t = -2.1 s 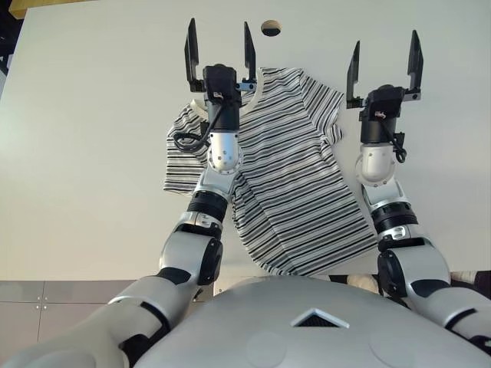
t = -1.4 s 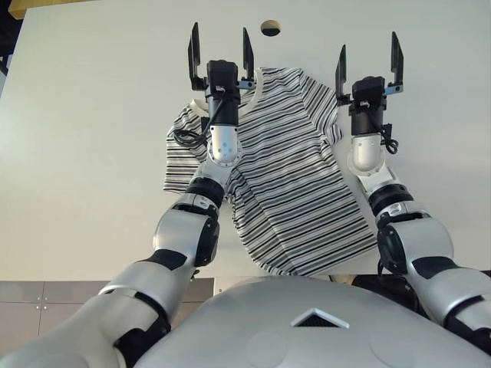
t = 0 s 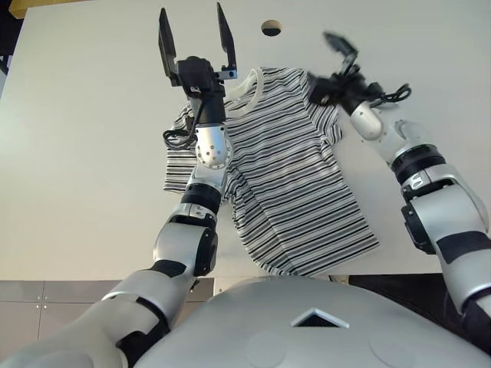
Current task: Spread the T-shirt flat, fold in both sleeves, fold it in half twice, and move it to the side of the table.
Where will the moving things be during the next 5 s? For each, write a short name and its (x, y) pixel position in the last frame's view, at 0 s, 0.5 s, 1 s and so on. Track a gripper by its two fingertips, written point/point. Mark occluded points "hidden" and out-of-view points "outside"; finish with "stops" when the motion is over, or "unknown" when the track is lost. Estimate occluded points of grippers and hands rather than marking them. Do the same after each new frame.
black and white striped T-shirt: (271, 166) (298, 157) (317, 153) (318, 161) (318, 161) (318, 161) (318, 161) (319, 161) (320, 161) (321, 161) (325, 163)
left gripper: (163, 8)/(218, 2) (124, 0)/(193, 0) (110, 0)/(172, 7) (114, 0)/(173, 11) (148, 26)/(183, 51) (183, 55)/(194, 90) (215, 89)/(212, 118) (228, 100)/(218, 122) (224, 101)/(219, 112) (224, 95)/(222, 101) (271, 86)/(271, 93)
right gripper: (308, 73)/(324, 33) (351, 87)/(362, 53) (384, 87)/(403, 52) (350, 188)/(358, 159) (368, 122)/(409, 85) (381, 71)/(448, 28) (375, 78)/(437, 36) (372, 83)/(430, 43) (373, 86)/(430, 45) (374, 86)/(433, 45) (374, 88)/(431, 49)

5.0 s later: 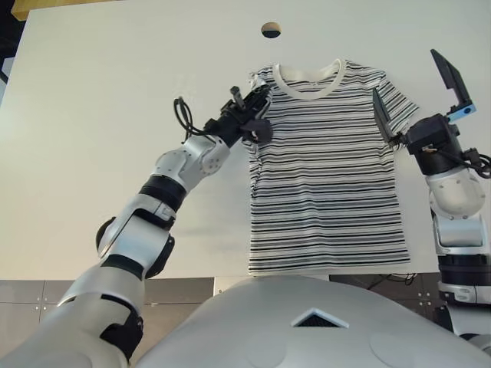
black and white striped T-shirt: (325, 163) (326, 163) (326, 163) (326, 163) (326, 163) (325, 163) (324, 164) (322, 166) (320, 170) stops
left gripper: (271, 86)/(271, 93) (236, 43)/(257, 50) (180, 0)/(222, 8) (194, 2)/(227, 22) (201, 6)/(232, 26) (207, 10)/(238, 30) (211, 15)/(241, 36) (215, 22)/(243, 42) (224, 68)/(245, 88) (243, 182)/(245, 200) (261, 236)/(252, 254)
right gripper: (374, 88)/(431, 49) (406, 89)/(450, 56) (434, 95)/(453, 64) (413, 101)/(422, 74) (410, 102)/(415, 83) (408, 103)/(408, 92) (397, 93)/(396, 85) (373, 93)/(374, 80) (364, 132)/(368, 112) (391, 201)/(386, 180) (398, 245)/(384, 223)

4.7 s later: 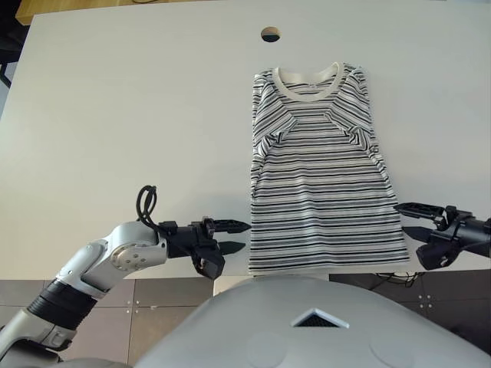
black and white striped T-shirt: (320, 173) (319, 172) (318, 171) (318, 171) (319, 146) (320, 120) (319, 107) (317, 109) (309, 123) (288, 153) (273, 174)
left gripper: (251, 227)/(245, 245) (268, 242)/(257, 261) (267, 248)/(256, 262) (266, 253)/(262, 256) (260, 182)/(258, 186) (254, 111)/(254, 116) (242, 56)/(249, 68) (191, 32)/(217, 53) (151, 23)/(191, 42) (136, 21)/(180, 38) (149, 73)/(182, 93)
right gripper: (401, 228)/(394, 207) (396, 255)/(377, 233) (381, 246)/(374, 241) (382, 247)/(377, 243) (384, 173)/(381, 168) (385, 99)/(386, 92) (383, 60)/(392, 46) (377, 108)/(389, 85) (340, 172)/(339, 153) (284, 204)/(278, 184) (289, 206)/(286, 183)

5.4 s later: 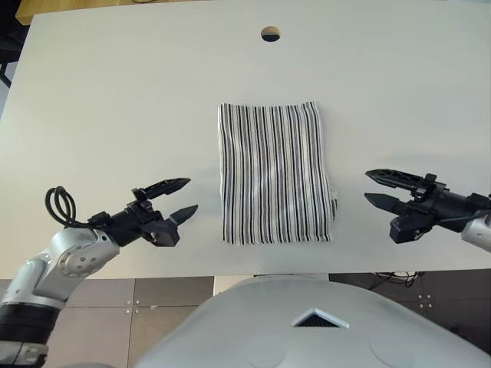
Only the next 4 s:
black and white striped T-shirt: (273, 174) (273, 174) (273, 174) (273, 174) (271, 168) (269, 154) (269, 135) stops
left gripper: (191, 179)/(198, 205) (209, 194)/(211, 213) (226, 209)/(224, 221) (244, 224)/(237, 229) (243, 196)/(238, 201) (235, 157)/(233, 164) (215, 104)/(221, 117) (169, 53)/(195, 72) (108, 14)/(152, 27)
right gripper: (364, 195)/(365, 173) (351, 200)/(349, 185) (338, 206)/(333, 197) (325, 212)/(318, 209) (319, 201)/(313, 197) (317, 164)/(312, 158) (313, 108)/(316, 95) (293, 104)/(304, 83) (268, 126)/(275, 104)

